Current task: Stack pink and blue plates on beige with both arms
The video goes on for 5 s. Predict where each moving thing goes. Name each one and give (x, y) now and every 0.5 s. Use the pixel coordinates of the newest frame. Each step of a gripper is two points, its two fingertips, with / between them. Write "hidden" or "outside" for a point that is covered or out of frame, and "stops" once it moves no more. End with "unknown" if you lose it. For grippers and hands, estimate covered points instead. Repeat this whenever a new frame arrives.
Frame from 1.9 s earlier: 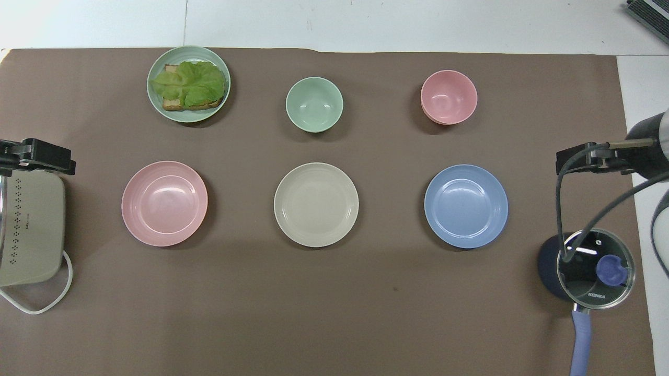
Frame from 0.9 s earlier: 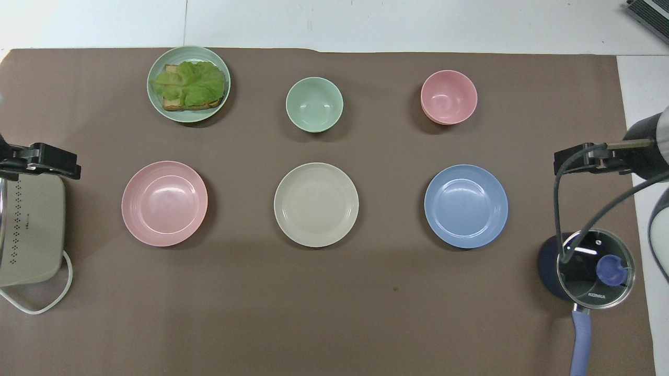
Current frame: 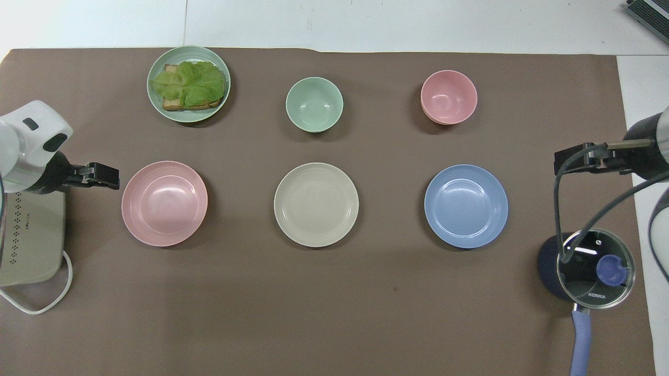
pink plate: (164, 204) (164, 204) (164, 204) (165, 204) (168, 207) (179, 210) (265, 207) (299, 208) (313, 206) stops
robot's left gripper: (115, 184)/(68, 188) (135, 190)/(95, 197) (139, 203)/(103, 214) (132, 216)/(120, 219) (128, 221)/(125, 222) (152, 213)/(151, 214) (222, 218)/(220, 219) (264, 220)/(263, 220) (277, 215)/(255, 222) (222, 188)/(183, 198) (148, 157)/(101, 160)

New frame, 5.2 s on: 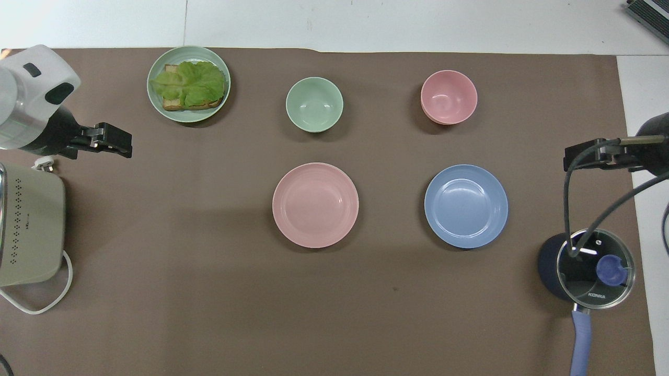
blue plate: (466, 206) (466, 206) (466, 206) (466, 206) (466, 206) (466, 206) (466, 206) (464, 204) (456, 200) (431, 193) (375, 185)
robot's left gripper: (128, 151)/(76, 153) (115, 149)/(61, 151) (107, 148)/(53, 152) stops
robot's right gripper: (632, 166)/(570, 165) (605, 155)/(549, 154) (550, 161)/(505, 161) (527, 175)/(487, 175) (525, 186)/(487, 187) (527, 192)/(490, 193) (523, 195)/(497, 198) (509, 200)/(508, 201) (500, 198)/(499, 198) (484, 185)/(483, 185) (425, 185)/(423, 185)

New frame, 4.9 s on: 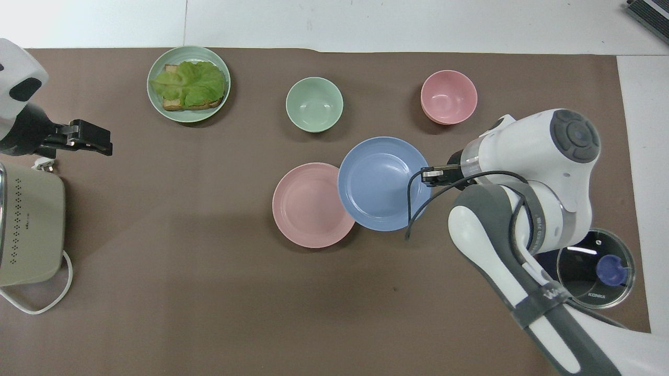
blue plate: (385, 184) (343, 187) (316, 192) (314, 197) (316, 201) stops
robot's right gripper: (440, 182)/(438, 182) (385, 192)/(384, 192) (365, 196)/(363, 196) (364, 200)/(363, 200) (368, 205)/(365, 205) (378, 204)/(354, 201) (423, 174)/(383, 169) (512, 167)/(464, 161) (573, 168)/(516, 163) (582, 163)/(523, 159) (588, 168)/(529, 168)

